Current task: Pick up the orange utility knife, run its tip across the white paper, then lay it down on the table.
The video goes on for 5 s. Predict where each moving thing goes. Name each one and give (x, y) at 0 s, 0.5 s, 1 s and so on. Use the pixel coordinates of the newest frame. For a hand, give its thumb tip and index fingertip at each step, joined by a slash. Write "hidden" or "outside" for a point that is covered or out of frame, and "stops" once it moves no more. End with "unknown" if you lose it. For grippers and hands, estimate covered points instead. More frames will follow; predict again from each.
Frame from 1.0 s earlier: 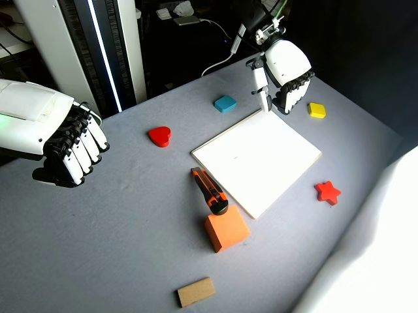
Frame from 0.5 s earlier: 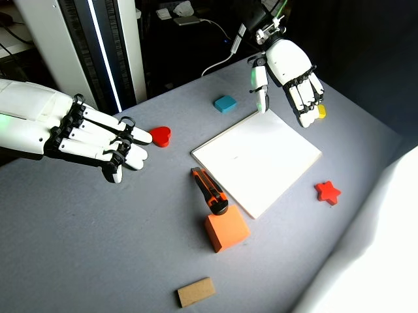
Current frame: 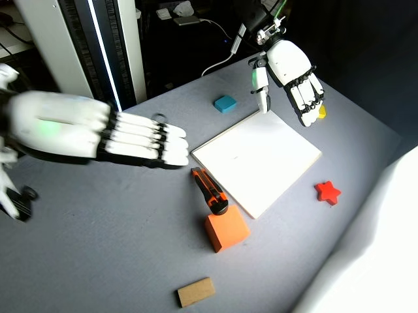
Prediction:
orange and black utility knife: (210, 192) (210, 192) (210, 192) (210, 192) (210, 192) (210, 192) (207, 193) (204, 193) (202, 194) hidden (264, 155)
orange cube: (227, 229) (227, 229) (227, 229) (227, 229) (227, 229) (225, 230) (216, 235) (208, 239) (201, 243) stops
left robot hand: (150, 163)/(184, 134) (151, 183)/(223, 145) (165, 187)/(228, 152) (177, 192)/(232, 160) (183, 198)/(234, 167) (188, 204)/(234, 173) (192, 209)/(224, 179) (195, 213)/(215, 186) (201, 216)/(209, 189) (216, 210)/(221, 185) (254, 191)/(251, 168)
right robot hand: (265, 112)/(306, 125) (256, 115)/(302, 128) (250, 117)/(296, 130) (245, 118)/(291, 132) stops

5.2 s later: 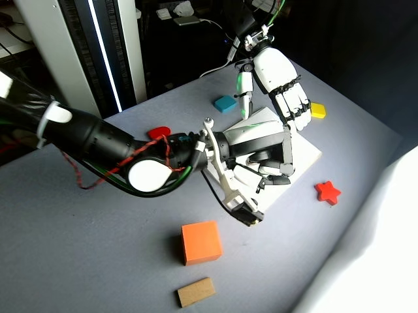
orange and black utility knife: (264, 155) (269, 158) (272, 157) (268, 158) (266, 163) (251, 170) (228, 180) (204, 189) (193, 193) (191, 195) (188, 196)
left robot hand: (276, 180)/(268, 159) (297, 182)/(274, 161) (300, 180)/(277, 159) (295, 184)/(274, 161) (292, 191)/(272, 167) (269, 197)/(257, 175) (232, 202)/(233, 183) (196, 208)/(209, 192) (177, 207)/(195, 188) (170, 201)/(188, 176) (163, 196)/(180, 163)
right robot hand: (246, 119)/(292, 133) (245, 118)/(292, 133) (246, 118)/(292, 132) (246, 118)/(292, 132) (247, 119)/(292, 132) (247, 119)/(292, 132) (246, 119)/(291, 133) (246, 119)/(291, 133) (246, 119)/(284, 132) (246, 120)/(274, 131) (246, 121)/(264, 129)

